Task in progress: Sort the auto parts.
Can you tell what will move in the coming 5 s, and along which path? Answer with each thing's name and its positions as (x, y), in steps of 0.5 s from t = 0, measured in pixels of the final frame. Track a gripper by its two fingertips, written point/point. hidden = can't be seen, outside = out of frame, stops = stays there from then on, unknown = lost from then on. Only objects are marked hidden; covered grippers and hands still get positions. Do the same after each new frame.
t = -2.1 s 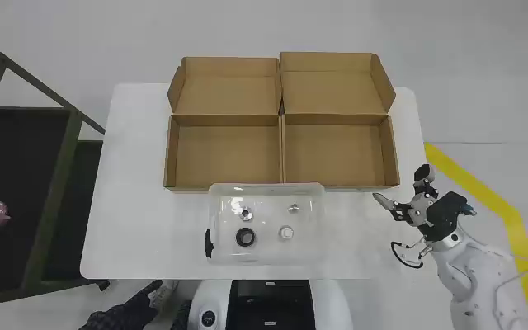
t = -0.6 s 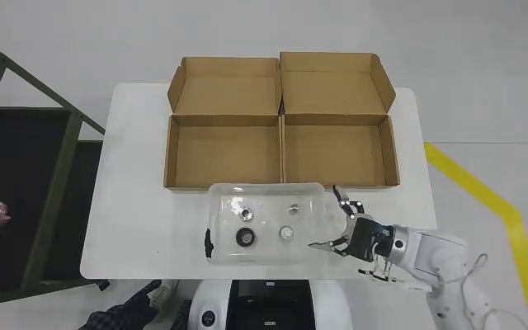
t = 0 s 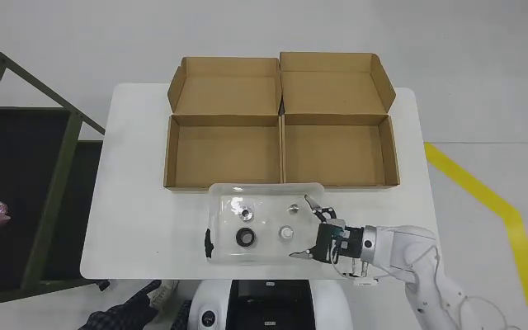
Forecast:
white plastic bottle: (286, 233) (286, 233) (286, 231) (284, 227) (283, 224) (285, 225) (290, 226) (291, 227) (288, 208) (311, 169) (325, 158)
robot's right gripper: (290, 257)/(302, 198) (284, 257)/(295, 200) (282, 246)/(290, 205) (282, 234)/(284, 219) (281, 232)/(284, 216) (281, 237)/(286, 209) (281, 234)/(284, 217) (279, 233)/(282, 217) (276, 216)/(280, 198) (306, 169)/(311, 152) (322, 155)/(325, 140)

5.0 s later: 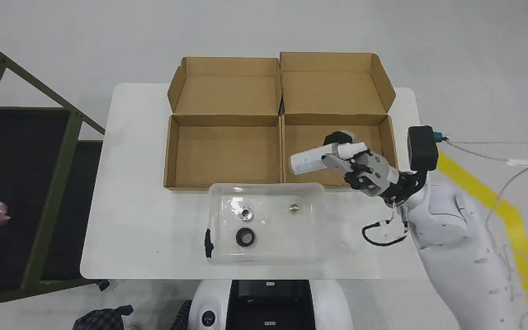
white plastic bottle: (326, 158) (312, 148) (305, 137) stops
robot's right gripper: (323, 155)/(326, 140) (304, 147)/(312, 133) (296, 135)/(307, 125) (293, 136)/(303, 126) (291, 136)/(302, 126) (284, 145)/(312, 117) (286, 166)/(318, 118) (286, 227)/(302, 169) (287, 240)/(298, 187) (288, 234)/(296, 192) (289, 222)/(293, 197)

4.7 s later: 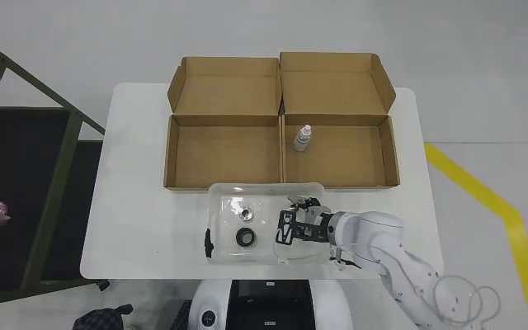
small metal part with yellowish base: (294, 209) (294, 209) (292, 210) (281, 204) (270, 199) (285, 182) (299, 170) (293, 175) hidden hidden hidden
robot's right gripper: (288, 231)/(294, 195) (289, 221)/(293, 198) (288, 213)/(289, 206) (267, 220)/(269, 211) (263, 206)/(266, 196) (282, 186)/(285, 175) (298, 174)/(301, 163) (292, 180)/(295, 169) (297, 174)/(301, 166) (312, 157)/(317, 151) (316, 156)/(320, 151)

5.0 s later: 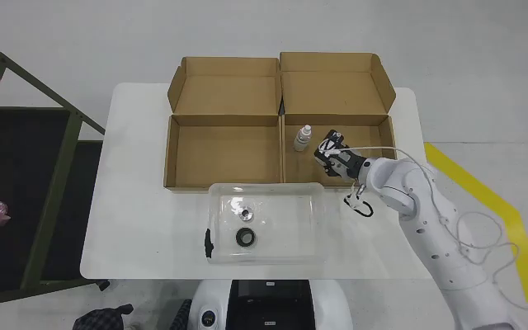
robot's right gripper: (316, 156)/(320, 151) (320, 155)/(324, 150) (310, 162)/(329, 137) (312, 164)/(337, 130) (280, 217)/(299, 169) (260, 245)/(270, 199) (256, 249)/(260, 211) (252, 251)/(254, 216) (249, 252)/(250, 221) (243, 255)/(242, 223) (240, 251)/(239, 226)

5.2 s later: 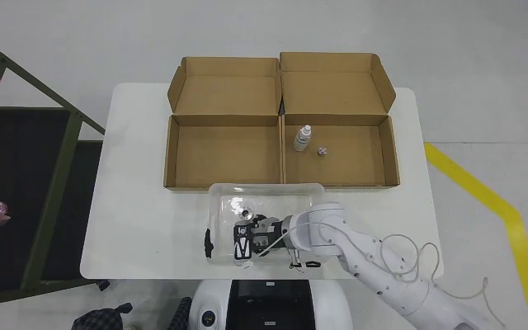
black cylindrical sleeve: (244, 236) (243, 234) (252, 214) (267, 193) (276, 181) (276, 175) (262, 163) (260, 155) (259, 157) (260, 158) hidden
robot's right gripper: (241, 249)/(240, 224) (239, 248)/(238, 222) (247, 230)/(248, 202) (260, 207)/(264, 176) (268, 196)/(273, 165) (267, 190)/(273, 160) (252, 175)/(261, 150) (251, 165)/(261, 144) (250, 167)/(260, 146) stops

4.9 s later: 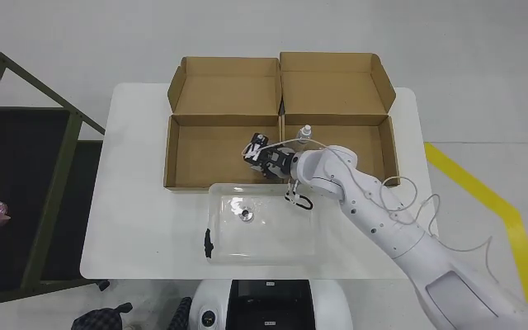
round silver metal part: (246, 214) (246, 214) (246, 214) (246, 214) (246, 214) (246, 214) hidden hidden (242, 207) (258, 187) (282, 169)
robot's right gripper: (253, 168)/(262, 148) (249, 173)/(267, 136) (239, 197)/(254, 150) (237, 239)/(244, 188) (240, 241)/(245, 197) (239, 229)/(243, 198) (241, 220)/(243, 205) (238, 224)/(240, 208) (235, 216)/(239, 198) (249, 193)/(256, 174) (275, 174)/(284, 153)

